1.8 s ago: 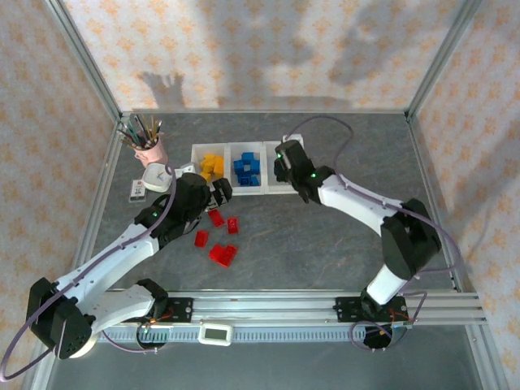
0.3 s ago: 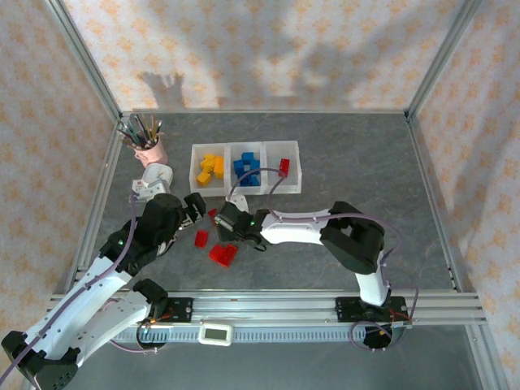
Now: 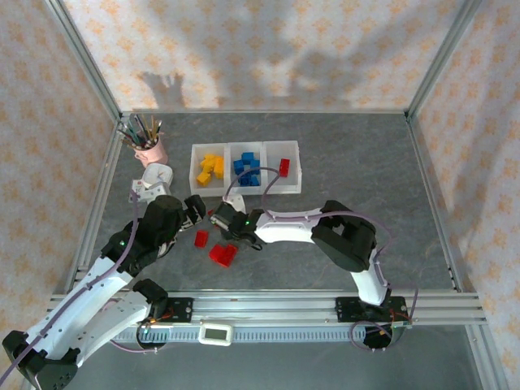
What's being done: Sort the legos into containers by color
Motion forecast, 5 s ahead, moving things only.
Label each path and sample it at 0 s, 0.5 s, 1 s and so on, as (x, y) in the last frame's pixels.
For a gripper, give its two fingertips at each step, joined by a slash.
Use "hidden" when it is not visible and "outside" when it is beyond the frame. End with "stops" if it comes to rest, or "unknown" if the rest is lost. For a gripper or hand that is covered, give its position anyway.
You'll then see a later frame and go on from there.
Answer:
red lego brick: (215, 217) (215, 217) (215, 217) (215, 217) (215, 217) hidden hidden hidden hidden (275, 174) (275, 174)
robot's left gripper: (169, 214)/(197, 201) (174, 213)/(201, 201) (196, 200)/(223, 190) (203, 189)/(229, 179) (182, 193)/(208, 182) (165, 213)/(191, 199) (164, 215)/(189, 201) (170, 214)/(196, 200) (193, 196)/(219, 186) (195, 189)/(222, 179) (178, 201)/(204, 190)
robot's right gripper: (229, 223)/(244, 220) (239, 220)/(247, 218) (287, 169)/(295, 170) (276, 153)/(291, 154) (245, 186)/(265, 183) (213, 218)/(233, 210) (213, 218)/(224, 212) (233, 210)/(240, 207) (282, 160)/(289, 160) (273, 155)/(288, 155) (232, 197)/(253, 192)

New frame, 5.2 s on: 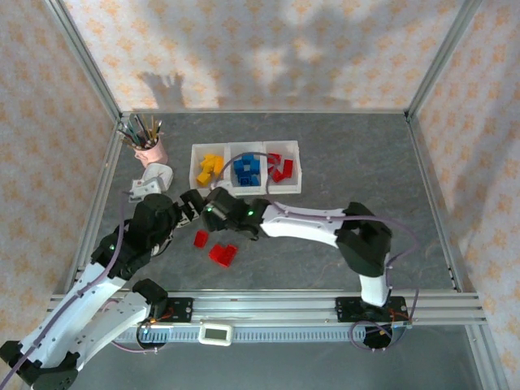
red lego brick: (201, 238) (201, 238) hidden hidden hidden (221, 225) hidden hidden hidden hidden hidden
robot's left gripper: (169, 208)/(195, 195) (147, 225)/(174, 208) (141, 226)/(165, 205) (142, 225)/(165, 203) (143, 224)/(166, 203) (152, 218)/(175, 198) (153, 216)/(177, 196) (149, 217)/(173, 197) (154, 216)/(178, 197) (184, 203)/(209, 188) (192, 197)/(217, 185)
robot's right gripper: (212, 213)/(234, 206) (195, 222)/(218, 216) (194, 237)/(215, 231) (203, 234)/(217, 230) (205, 231)/(215, 228) (225, 205)/(235, 204) (214, 221)/(235, 217) (218, 223)/(233, 220) (227, 218)/(235, 217) (278, 162)/(286, 163) (274, 150)/(291, 152)

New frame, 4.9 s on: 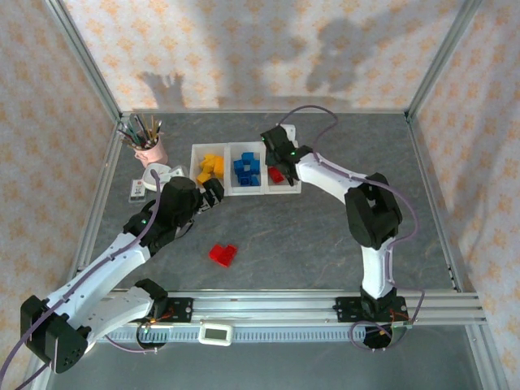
red lego brick: (227, 255) (227, 255) (227, 255) hidden (227, 250) hidden hidden hidden hidden (277, 171) (277, 171)
robot's left gripper: (192, 198)/(217, 185) (180, 200)/(204, 187) (164, 218)/(188, 202) (159, 221)/(182, 203) (160, 221)/(184, 204) (160, 220)/(185, 203) (176, 211)/(200, 196) (186, 202)/(210, 188) (169, 204)/(194, 189) (154, 216)/(177, 198) (155, 216)/(179, 198)
robot's right gripper: (276, 152)/(292, 153) (248, 188)/(270, 186) (220, 244)/(246, 237) (219, 260)/(247, 251) (236, 255)/(260, 249) (241, 247)/(253, 243) (261, 211)/(268, 210) (276, 161)/(289, 162) (230, 204)/(256, 201) (214, 239)/(237, 235) (208, 243)/(233, 238)

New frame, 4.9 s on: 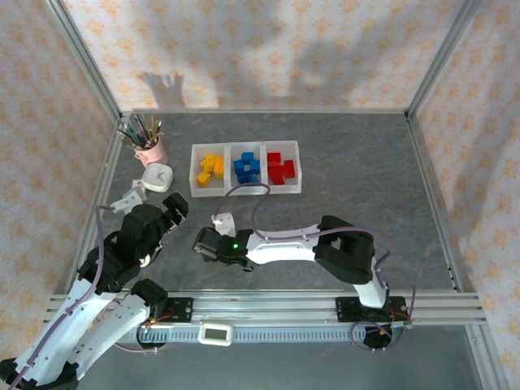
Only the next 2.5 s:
robot's left gripper: (155, 216)/(179, 198) (155, 216)/(179, 198) (165, 210)/(189, 193) (184, 196)/(209, 182) (135, 205)/(160, 187) (145, 193)/(173, 185)
robot's right gripper: (211, 243)/(237, 238) (215, 246)/(230, 243) (245, 208)/(253, 208) (275, 152)/(293, 154) (358, 158)/(385, 173) (362, 180)/(389, 191)

